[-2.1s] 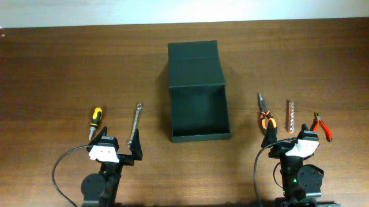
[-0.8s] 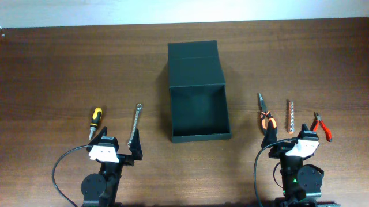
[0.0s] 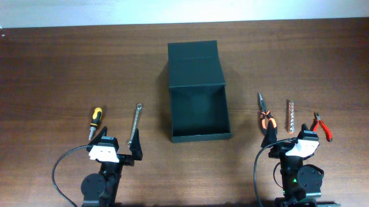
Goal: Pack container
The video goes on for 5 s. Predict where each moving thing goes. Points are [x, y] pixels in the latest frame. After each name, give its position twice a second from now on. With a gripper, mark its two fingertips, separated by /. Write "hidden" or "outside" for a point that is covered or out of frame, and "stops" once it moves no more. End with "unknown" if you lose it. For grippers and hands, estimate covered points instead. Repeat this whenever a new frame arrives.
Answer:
orange and black needle-nose pliers: [266, 116] [266, 116] [266, 116] [266, 116] [266, 116] [266, 116] hidden hidden hidden [193, 102] [189, 114]
robot's left gripper: [107, 128]/[137, 130] [107, 128]/[137, 130] [109, 141]/[139, 142] [114, 137]/[143, 137] [114, 135]/[143, 136] [114, 135]/[143, 136] [114, 135]/[143, 135] [114, 135]/[143, 135] [114, 134]/[143, 134] [81, 128]/[112, 120] [78, 129]/[108, 120]
robot's right gripper: [271, 122]/[301, 125] [269, 123]/[299, 125] [265, 138]/[297, 140] [259, 120]/[288, 120] [251, 129]/[278, 127] [248, 129]/[274, 128] [251, 128]/[270, 127] [260, 128]/[260, 127] [262, 95]/[262, 95] [203, 113]/[204, 112] [202, 127]/[203, 126]

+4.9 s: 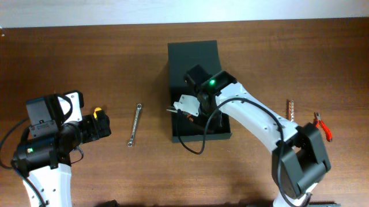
orange and black needle-nose pliers: [187, 116] [194, 108] [199, 113] [205, 119] [210, 123] stops
orange socket rail: [291, 117] [291, 117] [291, 117] [291, 117] hidden [291, 117] [291, 117] [269, 114] [242, 109] [215, 105] [207, 126]
dark green box with hinged lid: [198, 92] [198, 91] [200, 92] [202, 93] [205, 96] stops
robot's right gripper: [203, 125]/[203, 125] [209, 120]/[209, 119] [214, 117]/[214, 117] [214, 132]/[219, 124] [203, 111]/[220, 92] [296, 82]/[330, 86] [283, 112]/[310, 117] [282, 117]/[296, 121] [283, 120]/[284, 120] [227, 100]/[228, 100] [214, 132]/[216, 124]

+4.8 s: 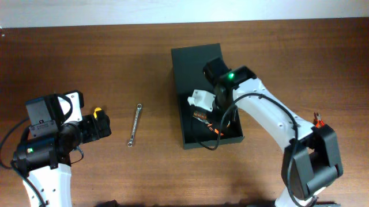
orange socket rail: [207, 118] [208, 136] stops
small red cutting pliers: [321, 127] [321, 127] [321, 127] [321, 127] [321, 127] [321, 127] [321, 127] [310, 119] [281, 97] [253, 76] [233, 81]
robot's right gripper: [214, 120]/[214, 120] [208, 125]/[220, 103] [310, 78]/[346, 82] [309, 117]/[338, 128] [298, 125]/[325, 136] [300, 120]/[326, 130] [296, 124]/[322, 134] [304, 125]/[314, 129] [306, 127]/[307, 127] [286, 76]/[286, 76] [213, 97]/[213, 96]

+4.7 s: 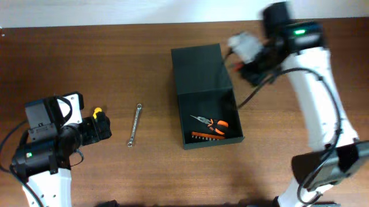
small red cutting pliers: [242, 67] [227, 90] [213, 112] [210, 117] stops
silver wrench: [135, 125] [135, 125] [135, 125] [135, 125] [135, 125] [135, 125] [134, 125] [135, 118] [144, 101] [200, 100] [205, 110]
robot's left gripper: [78, 130]/[109, 121] [78, 130]/[108, 120] [77, 129]/[108, 120] [102, 112]/[134, 114] [119, 112]/[145, 113] [121, 117]/[145, 119] [120, 119]/[142, 121] [135, 121]/[138, 121] [141, 112]/[142, 112] [208, 92]/[209, 93] [213, 106]/[213, 107]
robot's right gripper: [245, 75]/[246, 75] [212, 111]/[212, 111] [209, 132]/[216, 114] [239, 53]/[269, 36] [311, 49]/[346, 53] [309, 60]/[341, 65] stops

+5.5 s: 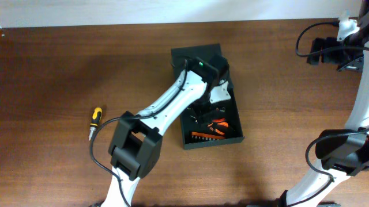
yellow and black screwdriver: [95, 122] [95, 122] [95, 122] [95, 122] [95, 122] [95, 122] [96, 122] [97, 122] [98, 122] [134, 93] [188, 93]
robot's left gripper: [194, 100]/[207, 122] [73, 74]/[110, 80] [73, 114]/[103, 113] [81, 123]/[109, 125] [89, 128]/[115, 129] [83, 130]/[109, 129] [86, 127]/[107, 127] [92, 127]/[102, 127] [95, 127]/[100, 126] [117, 91]/[122, 92] [197, 91]/[200, 97]
robot's right gripper: [308, 61]/[341, 66] [308, 61]/[341, 66] [308, 61]/[341, 66] [308, 61]/[341, 66] [308, 61]/[341, 66] [308, 61]/[341, 66] [308, 62]/[341, 67] [308, 62]/[340, 68] [308, 63]/[340, 68] [308, 64]/[340, 69] [334, 69]/[365, 81]

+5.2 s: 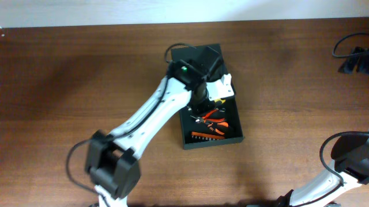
yellow and black screwdriver: [208, 105] [202, 114] [198, 110] [195, 108] stops
dark green box with hinged lid: [205, 97] [205, 97] [205, 97] [205, 97] [205, 97] [205, 97] [205, 97] [205, 96] [206, 96] [207, 92] [209, 86]
robot's left gripper: [205, 101]/[208, 107] [200, 112]/[205, 124] [189, 75]/[199, 89] [153, 58]/[154, 58] [164, 71]/[164, 71] [169, 84]/[169, 84] [171, 78]/[171, 78] [173, 77]/[173, 77] [177, 78]/[177, 78] [178, 67]/[178, 67] [180, 51]/[180, 51]
robot's right gripper: [340, 70]/outside [340, 70]/outside [335, 68]/[347, 74] [283, 68]/[283, 68] [258, 81]/[258, 81] [249, 85]/[249, 85] [234, 87]/[234, 87] [228, 86]/[228, 86] [227, 85]/[227, 85] [228, 85]/[228, 85] [234, 74]/[235, 74]

